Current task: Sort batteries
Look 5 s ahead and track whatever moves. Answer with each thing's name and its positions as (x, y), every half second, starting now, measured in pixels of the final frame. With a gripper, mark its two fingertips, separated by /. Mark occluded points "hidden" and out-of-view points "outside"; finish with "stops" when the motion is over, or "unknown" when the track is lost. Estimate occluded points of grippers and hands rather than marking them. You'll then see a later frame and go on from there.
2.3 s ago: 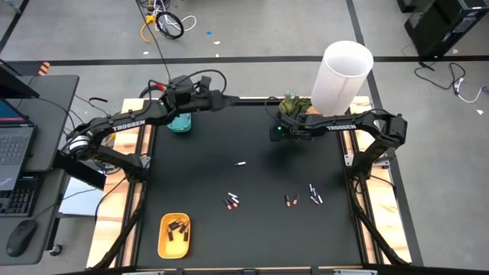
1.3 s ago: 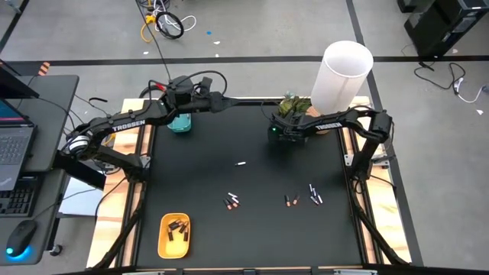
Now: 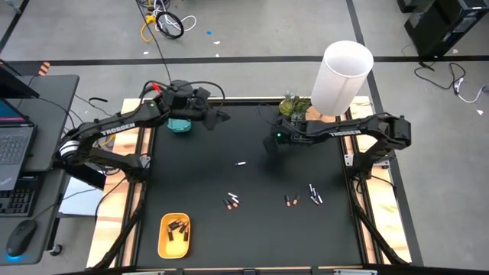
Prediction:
black and copper battery: hidden hidden hidden hidden hidden hidden (265, 147) (265, 147) (262, 149) (253, 157) (245, 163)
left gripper: (231, 118)/(229, 115) (235, 120)/(234, 117) (236, 121)/(235, 118) (236, 121)/(234, 118) (236, 120)/(234, 117) (235, 119)/(234, 117) (235, 120)/(234, 117) (235, 121)/(233, 118) (235, 121)/(233, 118) (233, 126)/(232, 123) (225, 150)/(226, 144)
right gripper: (270, 140)/(270, 144) (273, 133)/(274, 137) (275, 131)/(276, 135) (277, 133)/(277, 137) (277, 139)/(277, 143) (276, 142)/(275, 146) (270, 145)/(268, 149) (268, 146)/(266, 149) (269, 144)/(265, 149) (268, 142)/(264, 149) (262, 143)/(258, 151)

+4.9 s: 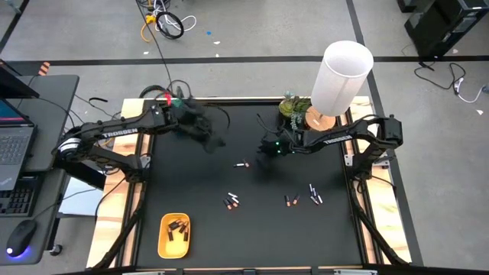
left gripper: (225, 146)/(225, 141) (227, 166)/(230, 158) (231, 173)/(236, 163) (235, 174)/(241, 163) (236, 170)/(241, 160) (236, 168)/(242, 159) (237, 166)/(244, 159) stops
right gripper: (262, 144)/(258, 151) (261, 141)/(260, 148) (272, 139)/(271, 145) (274, 151)/(274, 157) stops

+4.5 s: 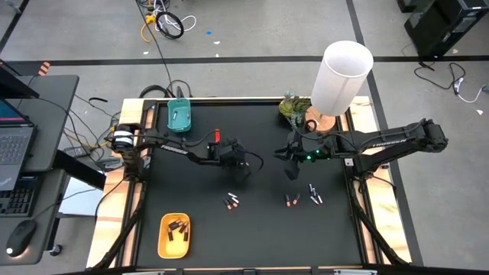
left gripper: (238, 168)/(244, 162) (239, 168)/(246, 162) (240, 168)/(248, 162) (241, 167)/(248, 162) (242, 166)/(247, 162) (239, 170)/(243, 167) (222, 192)/(226, 190) (205, 215)/(208, 213) (191, 229)/(195, 227) (185, 230)/(189, 228) (179, 231)/(182, 229)
right gripper: (274, 150)/(274, 157) (274, 151)/(274, 157) (274, 151)/(274, 157) (274, 152)/(274, 157) (274, 152)/(274, 157) (275, 150)/(275, 156) (277, 141)/(277, 146) (280, 132)/(280, 137) (281, 127)/(281, 133) (280, 131)/(281, 136) (280, 135)/(280, 140)

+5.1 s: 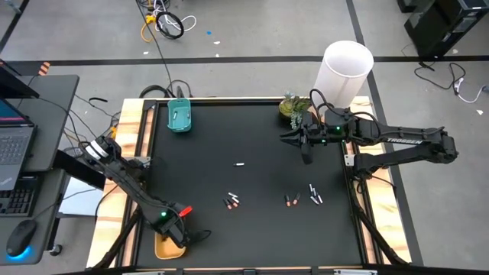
left gripper: (177, 231)/(181, 229) (191, 224)/(196, 220) (205, 216)/(211, 210) (217, 209)/(224, 202) (222, 209)/(230, 202) (223, 212)/(231, 205) (224, 209)/(232, 202) (223, 207)/(231, 202) (225, 206)/(231, 202) (225, 205)/(229, 203) (221, 202)/(225, 200)

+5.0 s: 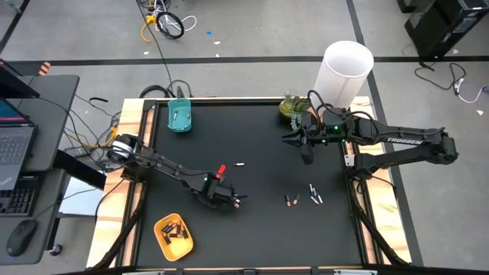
left gripper: (221, 202)/(225, 200) (218, 204)/(222, 201) (207, 215)/(211, 212) (182, 241)/(185, 238) (199, 225)/(203, 220) (216, 209)/(220, 203) (227, 200)/(232, 192) (229, 204)/(234, 196) (231, 204)/(236, 196) (242, 183)/(246, 174) (271, 185)/(274, 177)
right gripper: (282, 136)/(282, 141) (282, 136)/(282, 141) (282, 136)/(282, 141) (281, 136)/(281, 141) (281, 136)/(281, 141) (281, 136)/(281, 141) (281, 137)/(281, 142) (282, 137)/(282, 143) (282, 137)/(282, 143) (283, 137)/(283, 143) (291, 115)/(291, 120)

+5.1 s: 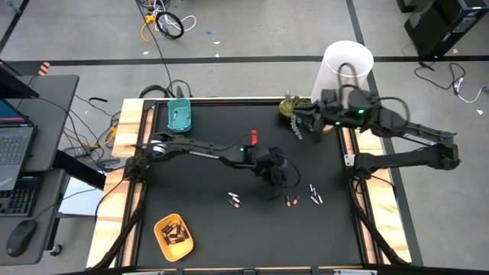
slim silver battery: (315, 201) (315, 201) (315, 201) (315, 201) hidden hidden hidden hidden (307, 212) stops
left gripper: (277, 187)/(280, 179) (275, 191)/(279, 183) (269, 201)/(274, 193) (258, 200)/(263, 192) (246, 189)/(249, 181) (245, 180)/(247, 172) (246, 179)/(248, 171) (246, 182)/(248, 175) (246, 187)/(249, 179) (252, 184)/(255, 177) (264, 181)/(266, 174)
right gripper: (293, 109)/(293, 115) (319, 138)/(319, 144) (321, 166)/(324, 172) (316, 189)/(322, 196) (312, 197)/(319, 203) (310, 198)/(318, 204) (310, 197)/(317, 203) (309, 196)/(316, 202) (310, 195)/(316, 199) (307, 189)/(310, 192) (296, 180)/(298, 183)

